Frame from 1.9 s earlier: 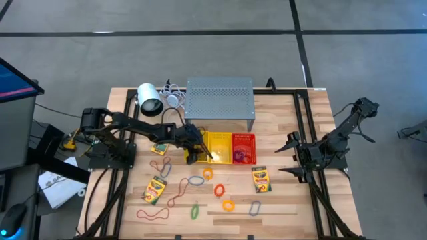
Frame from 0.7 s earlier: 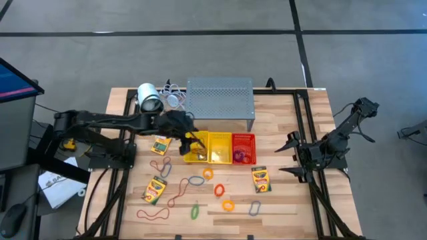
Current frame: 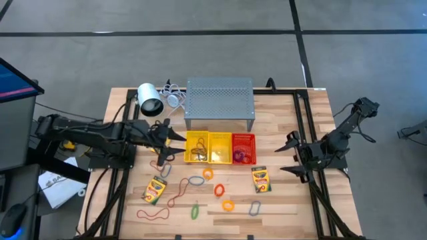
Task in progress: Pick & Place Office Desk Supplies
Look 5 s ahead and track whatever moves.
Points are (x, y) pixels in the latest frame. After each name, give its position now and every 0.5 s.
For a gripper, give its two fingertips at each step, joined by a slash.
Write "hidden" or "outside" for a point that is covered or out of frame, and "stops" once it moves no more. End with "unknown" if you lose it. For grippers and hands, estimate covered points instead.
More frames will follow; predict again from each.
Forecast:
robot's left gripper: (186, 140)/(186, 150) (186, 140)/(185, 149) (186, 140)/(185, 149) (186, 140)/(185, 150) (185, 142)/(184, 151) (178, 142)/(178, 151) (166, 149)/(167, 157) (163, 152)/(165, 160) (160, 152)/(161, 161) (158, 151)/(159, 159) (156, 153)/(158, 161)
robot's right gripper: (280, 169)/(276, 152) (280, 169)/(275, 152) (280, 169)/(275, 152) (278, 171)/(273, 155) (277, 172)/(272, 157) (277, 172)/(272, 157) (276, 168)/(271, 153) (271, 172)/(267, 157) (266, 175)/(263, 160) (267, 178)/(263, 163) (272, 186)/(266, 171)

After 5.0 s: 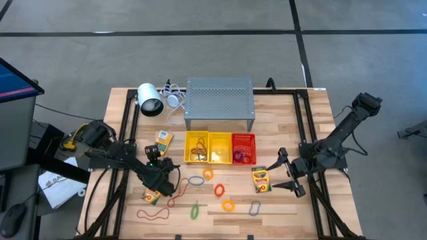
yellow crayon box with barcode: (161, 143) (161, 143) (161, 143) (161, 142) (159, 142) (158, 143) (163, 146) (160, 147) (169, 145) (190, 152) (199, 151)
robot's left gripper: (156, 153)/(158, 161) (155, 152)/(157, 159) (156, 146)/(159, 154) (157, 146)/(159, 153) (158, 150)/(159, 152) (160, 153)/(160, 153) (163, 152)/(163, 152) (162, 147)/(162, 147) (165, 146)/(165, 146) (178, 145)/(178, 145) (190, 143)/(190, 143)
robot's right gripper: (272, 186)/(266, 171) (275, 191)/(268, 176) (274, 191)/(268, 176) (274, 191)/(268, 176) (274, 191)/(268, 176) (274, 191)/(268, 176) (274, 191)/(268, 176) (273, 190)/(267, 174) (272, 186)/(266, 171) (258, 169)/(257, 156) (244, 168)/(243, 154)

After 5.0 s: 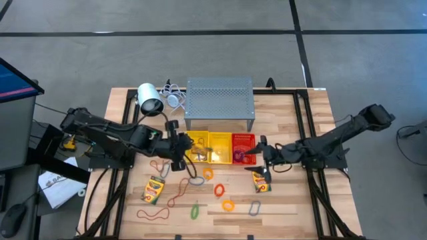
yellow crayon box with barcode: (199, 151) (208, 149) (213, 151) (216, 153) stops
robot's left gripper: (190, 143)/(190, 143) (207, 143)/(207, 143) (213, 143)/(213, 143) (215, 147)/(215, 147) (216, 149)/(216, 150) (217, 149)/(217, 150) (219, 147)/(218, 152) (215, 147)/(215, 154) (199, 164)/(199, 172) (178, 177)/(178, 183) (166, 174)/(166, 180)
robot's right gripper: (244, 168)/(243, 154) (245, 172)/(243, 158) (247, 177)/(246, 163) (248, 177)/(246, 163) (248, 177)/(246, 163) (248, 177)/(246, 163) (248, 177)/(246, 163) (248, 177)/(246, 163) (247, 177)/(245, 163) (243, 184)/(239, 170) (220, 198)/(217, 184)

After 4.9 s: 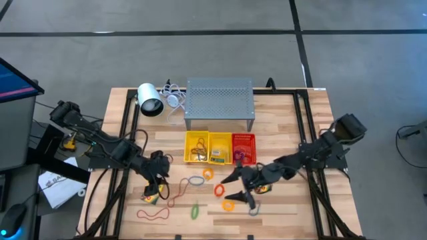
red rubber band: (163, 162) hidden hidden hidden hidden hidden hidden hidden hidden (173, 160) (185, 153)
robot's left gripper: (168, 177)/(168, 183) (161, 159)/(163, 164) (155, 164)/(157, 170) (155, 168)/(156, 174) (156, 168)/(156, 174) (157, 168)/(158, 173) (158, 170)/(158, 173) (157, 172)/(157, 172) (163, 170)/(163, 170) (174, 163)/(174, 163) (189, 152)/(189, 152)
robot's right gripper: (224, 197)/(221, 183) (220, 191)/(218, 177) (223, 187)/(221, 174) (224, 191)/(222, 177) (224, 191)/(222, 177) (224, 191)/(222, 177) (224, 191)/(222, 177) (224, 190)/(222, 177) (224, 190)/(222, 176) (222, 190)/(220, 176) (220, 190)/(218, 176)

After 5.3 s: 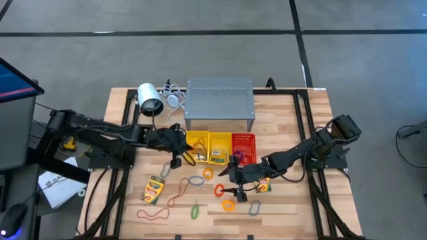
robot's left gripper: (192, 148)/(192, 148) (195, 149)/(195, 149) (197, 148)/(197, 148) (199, 150)/(199, 151) (199, 147)/(200, 152) (196, 144)/(197, 151) (194, 145)/(194, 151) (178, 157)/(178, 164) (167, 164)/(169, 169) (166, 161)/(169, 166) (164, 161)/(166, 166)

